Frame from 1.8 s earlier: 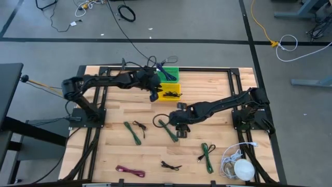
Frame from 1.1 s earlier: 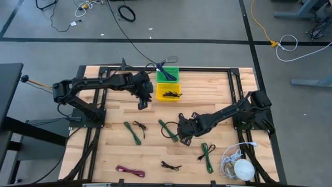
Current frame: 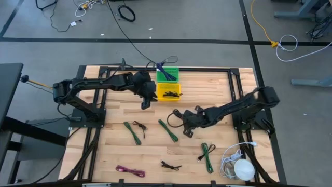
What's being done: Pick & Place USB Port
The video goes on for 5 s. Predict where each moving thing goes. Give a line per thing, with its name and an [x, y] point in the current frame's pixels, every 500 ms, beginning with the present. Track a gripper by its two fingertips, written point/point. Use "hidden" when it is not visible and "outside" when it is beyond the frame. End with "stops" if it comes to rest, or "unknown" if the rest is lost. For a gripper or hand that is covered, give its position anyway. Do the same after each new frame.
black cable with red tie: [182, 117] [182, 94] [179, 85] [176, 82] [175, 82] [174, 84] [173, 84] [169, 83] [165, 82] [166, 86] [166, 90]
robot's left gripper: [157, 98]/[157, 101] [170, 89]/[170, 93] [173, 82]/[172, 86] [174, 81]/[173, 85] [173, 79]/[173, 83] [173, 79]/[172, 82] [173, 80]/[173, 83] [172, 80]/[172, 80] [165, 78]/[166, 79] [165, 88]/[165, 89] [166, 91]/[166, 91]
robot's right gripper: [187, 122]/[187, 121] [186, 98]/[186, 98] [181, 89]/[181, 88] [176, 88]/[176, 87] [175, 87]/[176, 87] [175, 89]/[175, 88] [174, 91]/[174, 90] [173, 93]/[175, 88] [179, 93]/[183, 86] [180, 96]/[183, 90] [180, 96]/[183, 90]

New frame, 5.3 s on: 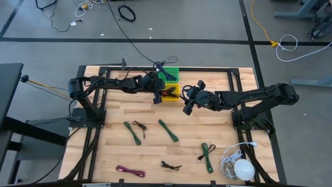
thin black cable: [140, 127] [140, 127] [140, 127] hidden hidden hidden [146, 124] [160, 112] [170, 107] [173, 104] [173, 100]
robot's left gripper: [165, 87]/[166, 91] [160, 89]/[160, 94] [143, 119]/[141, 124] [140, 122]/[138, 127] [141, 122]/[139, 127] [139, 124]/[139, 125] [141, 117]/[141, 118] [159, 107]/[159, 108] [170, 103]/[170, 104] [172, 100]/[172, 103] [168, 98]/[168, 101]
robot's right gripper: [180, 96]/[183, 90] [180, 102]/[183, 97] [177, 107]/[179, 101] [175, 110]/[177, 104] [175, 110]/[177, 104] [176, 110]/[177, 104] [176, 110]/[177, 104] [173, 107]/[174, 100] [172, 103]/[174, 96] [173, 99]/[173, 99] [175, 96]/[175, 96]

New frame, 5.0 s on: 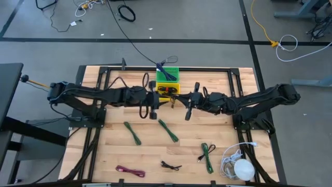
thin black cable: [173, 100] [176, 87] [172, 90] [169, 92] stops
green bundled cable: [168, 131] [168, 131] [168, 131] [168, 131] [168, 131] [168, 131] [168, 131] [168, 131] [170, 118] [173, 98] [174, 84]
robot's left gripper: [168, 98]/[168, 101] [154, 94]/[154, 98] [154, 95]/[154, 98] [154, 97]/[155, 100] [155, 97]/[155, 100] [152, 98]/[153, 101] [152, 98]/[152, 102] [152, 99]/[152, 103] [152, 99]/[152, 102] [153, 96]/[154, 100] [162, 84]/[162, 88]
robot's right gripper: [175, 96]/[175, 96] [177, 83]/[177, 82] [172, 82]/[172, 82] [172, 90]/[172, 89] [171, 91]/[173, 85] [167, 122]/[167, 115] [170, 140]/[172, 133] [171, 138]/[173, 132] [172, 134]/[172, 134] [175, 109]/[175, 109] [178, 86]/[178, 86]

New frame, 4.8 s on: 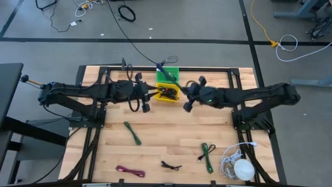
green bundled cable: [177, 85] [170, 84] [166, 87] [167, 89] [165, 83] [163, 73] [166, 69] [169, 69] stops
robot's left gripper: [158, 88]/[159, 92] [163, 83]/[163, 86] [163, 82]/[163, 86] [166, 86]/[166, 86] [165, 84]/[165, 84] [163, 70]/[163, 71] [167, 64]/[167, 64] [169, 67]/[169, 67] [170, 69]/[171, 69] [169, 68]/[172, 70] [170, 69]/[172, 71]
robot's right gripper: [181, 89]/[181, 89] [173, 87]/[173, 87] [169, 90]/[169, 89] [168, 92]/[168, 91] [172, 89]/[176, 81] [172, 100]/[175, 92] [173, 103]/[176, 96] stops

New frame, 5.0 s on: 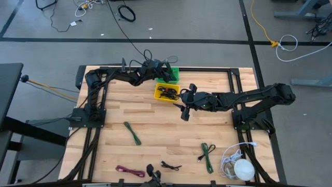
green bundled cable: [133, 133] [133, 133] [133, 133] [133, 133] [133, 133] [133, 133] [134, 133] [146, 128] [164, 105] [170, 96] [171, 93]
robot's left gripper: [170, 69]/[172, 71] [168, 68]/[172, 71] [160, 66]/[164, 70] [146, 86]/[148, 91] [128, 117]/[126, 124] [133, 126]/[129, 132] [132, 131]/[130, 134] [144, 125]/[144, 126] [162, 104]/[163, 105] [170, 97]/[170, 98] [170, 94]/[171, 98]
robot's right gripper: [173, 104]/[176, 96] [173, 104]/[176, 96] [174, 102]/[176, 95] [175, 101]/[177, 94] [174, 100]/[177, 93] [174, 100]/[177, 93] [174, 100]/[177, 93] [174, 102]/[176, 95] [172, 105]/[174, 97] [168, 100]/[170, 93] [170, 93]/[170, 92]

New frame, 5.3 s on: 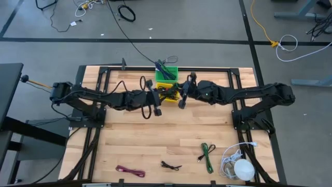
green bundled cable: [172, 90] [170, 81] [169, 73] [167, 71] [167, 71] [166, 71] [163, 75] stops
robot's left gripper: [167, 91]/[168, 95] [164, 94]/[165, 98] [164, 97]/[165, 100] [164, 98]/[165, 101] [164, 98]/[165, 101] [164, 98]/[165, 101] [163, 96]/[163, 99] [153, 100]/[154, 103] [147, 115]/[147, 118] [149, 123]/[149, 126] [150, 125]/[150, 128]
robot's right gripper: [172, 86]/[172, 85] [179, 68]/[179, 68] [172, 69]/[172, 69] [170, 71]/[170, 71] [170, 72]/[171, 72] [168, 70]/[171, 67] [170, 71]/[172, 68] [173, 119]/[173, 115] [184, 147]/[185, 143] [198, 152]/[200, 150] [205, 156]/[208, 153]

